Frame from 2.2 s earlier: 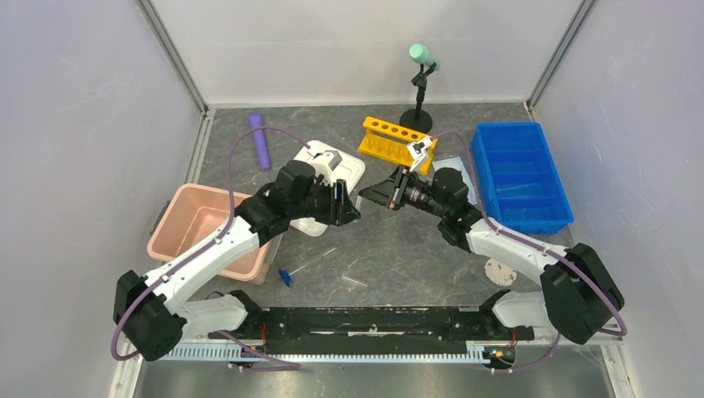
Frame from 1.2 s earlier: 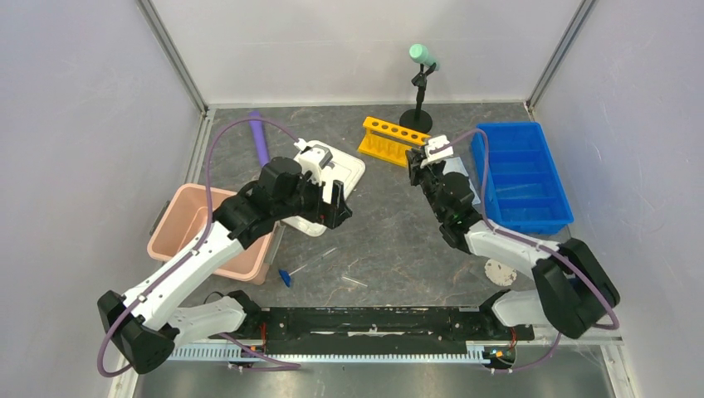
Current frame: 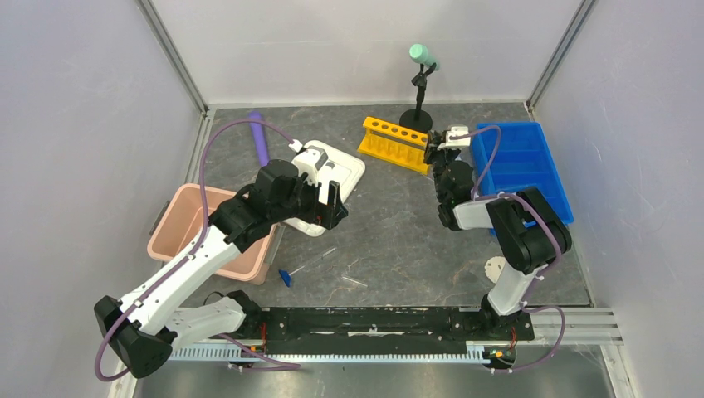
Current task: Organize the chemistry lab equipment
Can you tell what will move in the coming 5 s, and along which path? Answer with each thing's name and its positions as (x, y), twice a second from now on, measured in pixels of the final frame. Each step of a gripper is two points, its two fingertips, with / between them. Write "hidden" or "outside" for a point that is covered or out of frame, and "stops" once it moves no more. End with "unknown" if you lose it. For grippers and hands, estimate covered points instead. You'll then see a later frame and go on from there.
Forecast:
robot's left gripper: (319, 200)/(346, 212) (317, 199)/(345, 210) (315, 199)/(343, 210) (314, 199)/(342, 210) (313, 198)/(342, 209) (310, 184)/(342, 187) (326, 147)/(346, 139) (327, 129)/(340, 119) (324, 123)/(337, 115) (330, 117)/(347, 111) (319, 134)/(340, 127)
robot's right gripper: (430, 130)/(434, 130) (427, 130)/(430, 130) (425, 131)/(428, 131) (424, 134)/(428, 134) (422, 139)/(429, 139) (429, 154)/(436, 153) (428, 205)/(435, 204) (431, 202)/(438, 201) (430, 204)/(438, 203) (430, 203)/(437, 202) (410, 177)/(418, 175)

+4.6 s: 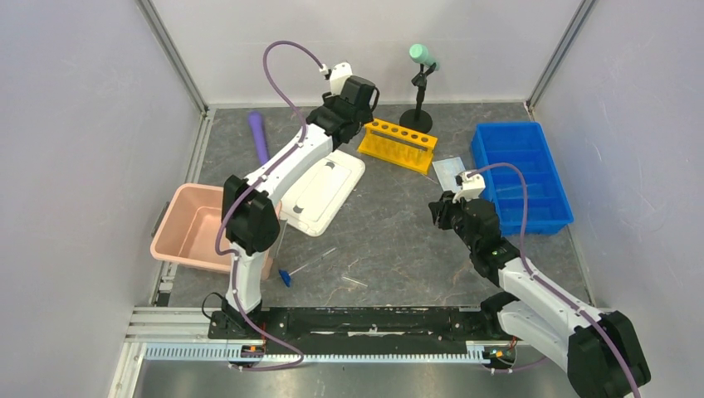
long glass test tube: hidden (344, 136) (344, 136) (344, 136) (344, 136) (343, 136) (343, 136) (341, 135) (337, 126) (352, 144) (360, 145)
robot's left gripper: (341, 117)/(360, 111) (295, 141)/(318, 134) (277, 190)/(302, 185) (280, 192)/(305, 189) (280, 193)/(306, 189) (280, 193)/(306, 190) (280, 193)/(306, 190) (279, 193)/(305, 189) (279, 193)/(308, 189) (310, 170)/(335, 162) (341, 151)/(359, 144)
robot's right gripper: (429, 203)/(437, 202) (392, 151)/(401, 148) (340, 129)/(347, 124) (339, 141)/(347, 135) (342, 144)/(351, 137) (347, 146)/(356, 140) (347, 146)/(352, 142) (349, 147)/(353, 144) (345, 132)/(348, 129) (364, 160)/(368, 156) (373, 166)/(377, 163)

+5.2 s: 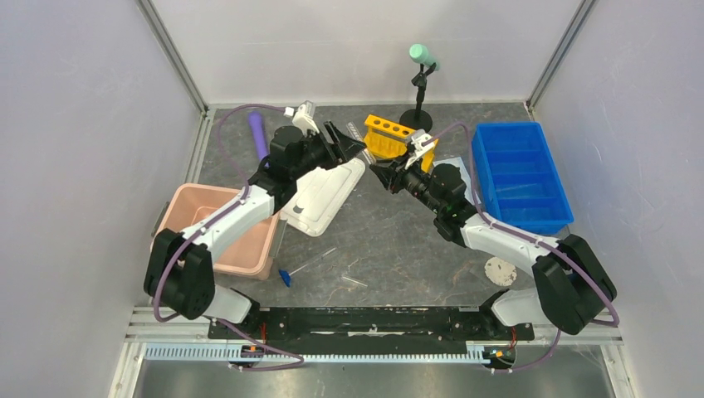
long glass test tube: (362, 144) (361, 148) (360, 163) (358, 181) (356, 186) (368, 178) (388, 163) (409, 147) (425, 128) stops
robot's left gripper: (351, 150)/(365, 145) (366, 148)/(370, 147) (364, 154)/(369, 154) (365, 170)/(369, 173) (364, 175)/(369, 179) (363, 176)/(367, 180) (351, 171)/(368, 181) (333, 176)/(358, 191) (319, 186)/(346, 199) stops
robot's right gripper: (371, 165)/(375, 162) (368, 168)/(372, 165) (366, 174)/(373, 168) (370, 138)/(377, 133) (358, 149)/(365, 144) (354, 155)/(358, 153) (367, 144)/(371, 142) (406, 117)/(412, 115) (432, 95)/(438, 94) stops

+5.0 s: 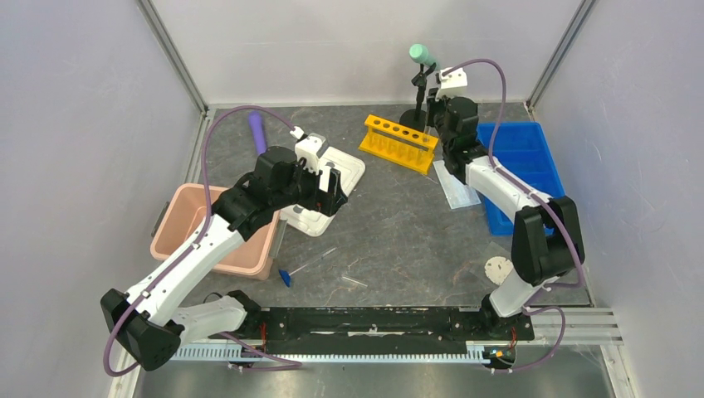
long glass test tube: (427, 125) (426, 129) (426, 133) (425, 136) stops
robot's left gripper: (319, 185)/(346, 198) (319, 185)/(346, 198) (319, 185)/(346, 198) (319, 186)/(346, 199) (316, 184)/(344, 197) (308, 186)/(337, 197) (286, 185)/(318, 192) (245, 182)/(281, 182) stops
robot's right gripper: (431, 98)/(436, 98) (429, 102)/(434, 101) (425, 110)/(430, 109) (423, 110)/(431, 109) (423, 108)/(436, 106) (422, 138)/(429, 136) (376, 233)/(381, 228) (342, 265)/(346, 259) (343, 277)/(347, 270) (346, 276)/(349, 271) (353, 263)/(355, 260)

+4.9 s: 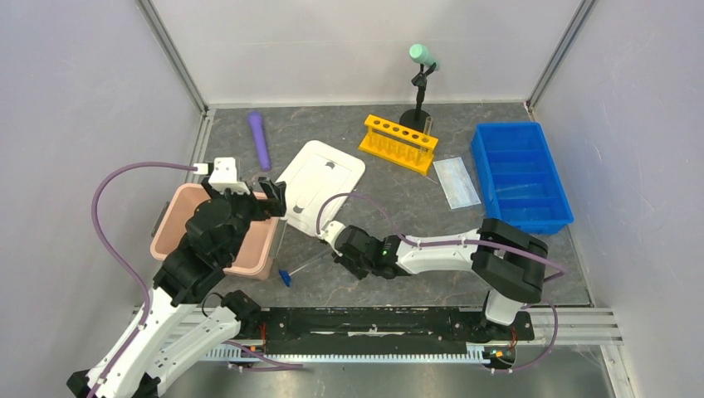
short glass test tube: (354, 275) (361, 234) (355, 205) (347, 198) (347, 199) (360, 190) (375, 181) (392, 171) (407, 156) (415, 151) (414, 151)
robot's left gripper: (248, 182)/(284, 181) (272, 184)/(305, 189) (321, 200)/(344, 212) (335, 200)/(351, 211) (342, 205)/(349, 210) (341, 209)/(348, 213) (331, 205)/(354, 217) stops
robot's right gripper: (350, 266)/(352, 264) (355, 220)/(357, 218) (353, 189)/(355, 188) (346, 184)/(348, 184) (346, 191)/(347, 190) (350, 197)/(351, 197) (357, 188)/(359, 187) (393, 153)/(396, 152) (410, 135)/(413, 135) stops

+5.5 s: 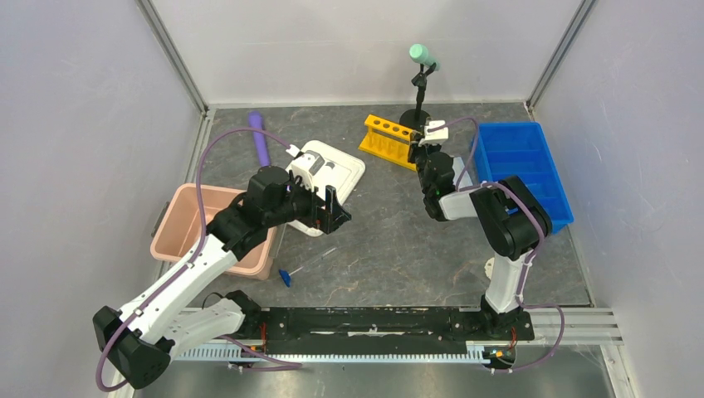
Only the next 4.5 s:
robot's right gripper: (413, 132)/(415, 132) (411, 133)/(415, 132) (412, 137)/(419, 136) (422, 171)/(430, 173) (460, 223)/(472, 231) (458, 214)/(471, 211) (457, 247)/(472, 241) (466, 270)/(482, 265) (472, 276)/(485, 271) (480, 272)/(480, 272)

